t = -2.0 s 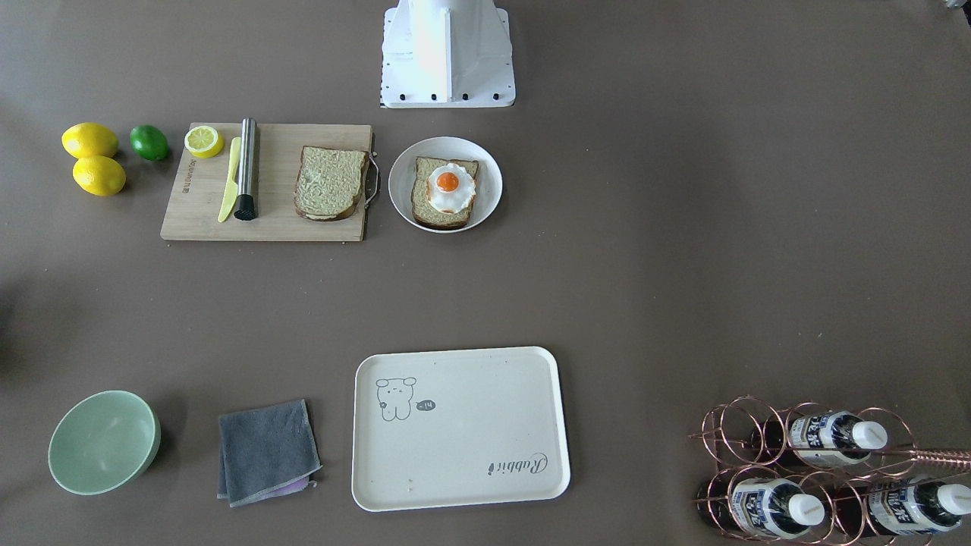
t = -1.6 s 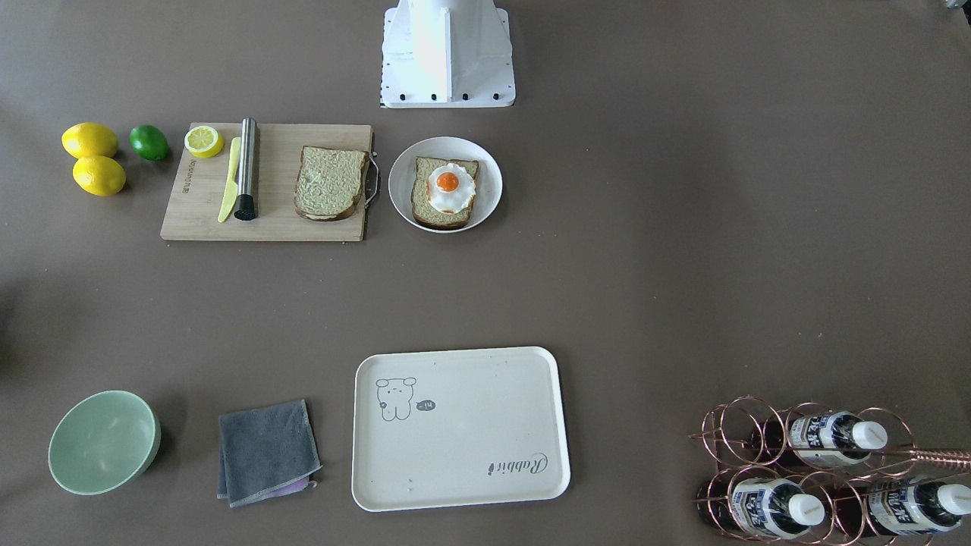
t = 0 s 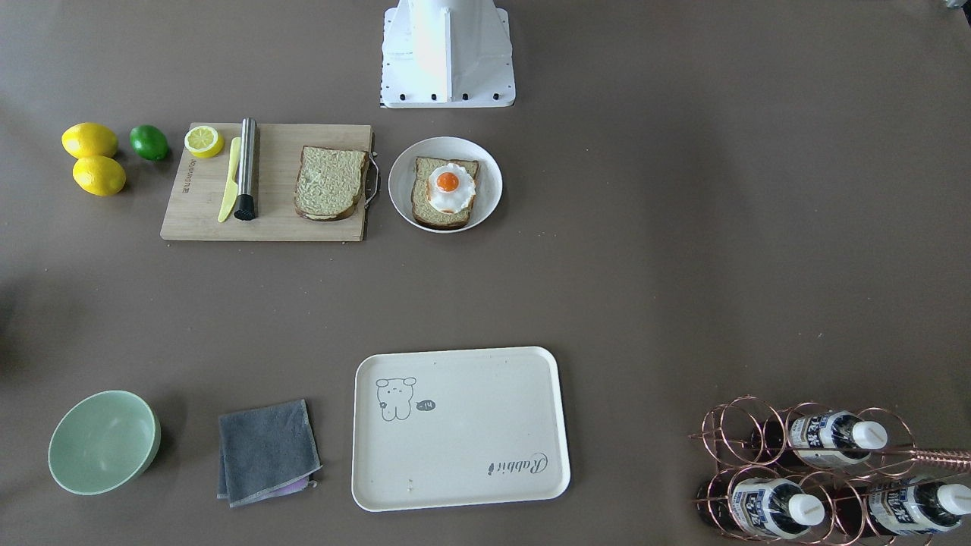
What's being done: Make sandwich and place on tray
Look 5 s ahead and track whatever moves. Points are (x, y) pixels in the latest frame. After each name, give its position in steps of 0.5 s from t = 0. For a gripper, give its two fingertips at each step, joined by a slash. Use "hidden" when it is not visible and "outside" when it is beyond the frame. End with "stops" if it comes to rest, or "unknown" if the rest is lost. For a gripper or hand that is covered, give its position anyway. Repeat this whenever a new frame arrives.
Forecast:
robot's left gripper: outside outside outside outside outside outside outside/(955, 230) (875, 242)/(826, 239) (750, 246)/(706, 244) (672, 227)/(629, 222) (626, 211)/(584, 205)
robot's right gripper: outside outside outside outside outside outside outside outside (107, 308)/(46, 326) (206, 258)/(156, 273) (284, 214)/(238, 227)

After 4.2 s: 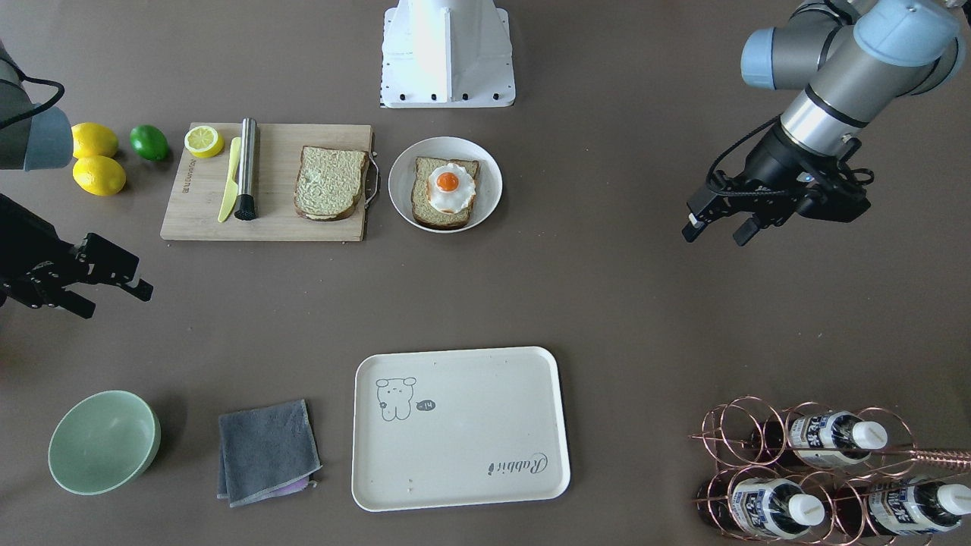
plain bread slice: (331, 182) (331, 182) (331, 182) (331, 182) (331, 182) (331, 182) (331, 181) (331, 181) (345, 177) (361, 174) (381, 173)
robot's left gripper: (717, 241)/(674, 238) (653, 220)/(610, 215) (619, 208)/(577, 201) (618, 208)/(576, 201) (619, 209)/(577, 203) (619, 210)/(578, 204) (622, 213)/(580, 208) (626, 214)/(584, 208) stops
robot's right gripper: (148, 295)/(92, 310) (238, 237)/(190, 252) (306, 204)/(261, 217) (316, 184)/(272, 195) (319, 171)/(276, 181) (323, 167)/(280, 178) (316, 172)/(279, 181) (309, 178)/(297, 180) (308, 175)/(302, 176) (314, 170)/(310, 171) (363, 173)/(361, 173)

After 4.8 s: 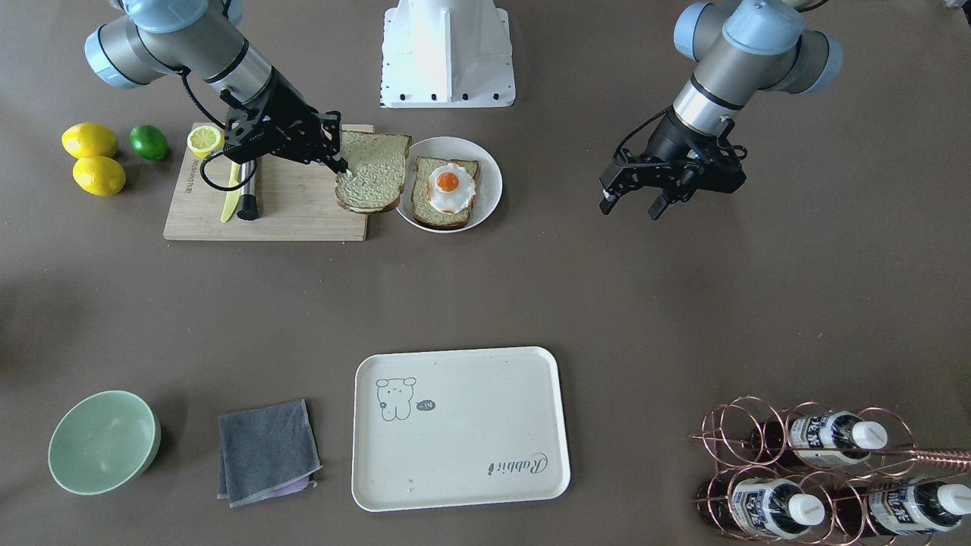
plain bread slice: (372, 171) (397, 175) (423, 179) (443, 182) (443, 185) stops
robot's left gripper: (630, 214)/(588, 209) (630, 213)/(589, 209) (629, 213)/(587, 208) (627, 213)/(586, 208) (611, 207)/(570, 200) (559, 186)/(519, 178) (519, 166)/(484, 158) (501, 172)/(478, 167) (491, 176)/(476, 173) (485, 179)/(477, 178) (482, 180)/(481, 180)
robot's right gripper: (342, 169)/(340, 170) (385, 173)/(383, 174) (408, 177)/(406, 178) (411, 182)/(404, 184) (413, 186)/(378, 196) (379, 200)/(334, 209) (353, 213)/(308, 220) stops

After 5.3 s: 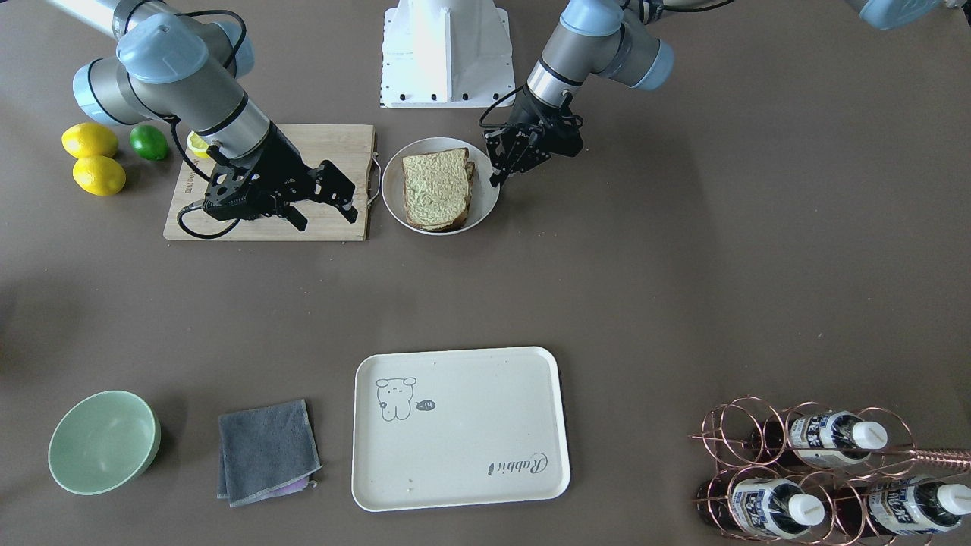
plain bread slice: (435, 188) (454, 219) (459, 242) (456, 333) (454, 413) (461, 426) stops
round white plate: (440, 185) (457, 217) (462, 239) (457, 327) (454, 406) (463, 419) stops
bread slice with fried egg: (440, 194) (457, 226) (462, 248) (459, 336) (456, 413) (460, 420) stops
robot's left gripper: (484, 183)/(483, 183) (503, 204)/(502, 204) (514, 256)/(513, 256) (496, 331)/(495, 331) (501, 365)/(500, 366) (506, 367)/(500, 371) (524, 361)/(497, 376) (610, 327)/(570, 341) (772, 279)/(715, 291) (957, 251)/(892, 253) outside/(937, 211)
robot's right gripper: (348, 216)/(303, 223) (327, 200)/(282, 207) (303, 193)/(259, 200) (298, 195)/(254, 202) (295, 203)/(251, 209) (294, 204)/(250, 211) (291, 206)/(247, 212) (242, 228)/(194, 234) (72, 268)/(0, 271) outside outside

